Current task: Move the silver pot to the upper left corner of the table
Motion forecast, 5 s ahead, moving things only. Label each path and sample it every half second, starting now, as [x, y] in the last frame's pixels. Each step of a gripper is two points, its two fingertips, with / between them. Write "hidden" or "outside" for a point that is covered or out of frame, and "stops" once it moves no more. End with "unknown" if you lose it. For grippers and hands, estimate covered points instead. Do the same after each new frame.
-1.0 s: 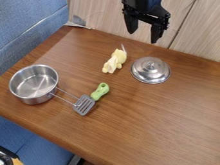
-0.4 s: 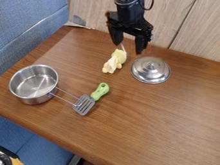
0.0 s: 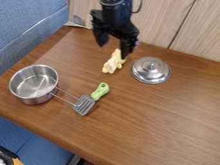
silver pot with wire handle: [36, 85] [36, 85] [36, 85] [36, 85] [35, 82] [35, 80] [34, 78] [38, 50] [58, 35] [78, 31] [82, 37]
black robot gripper: [101, 46]/[124, 59] [63, 56]/[87, 69] [52, 70]/[80, 78] [48, 77]/[74, 82] [50, 79]/[68, 82] [51, 80]/[63, 83] [52, 81]/[58, 83] [55, 53]/[61, 56] [74, 38]/[79, 40] [93, 34]/[97, 35] [95, 39]/[101, 41]

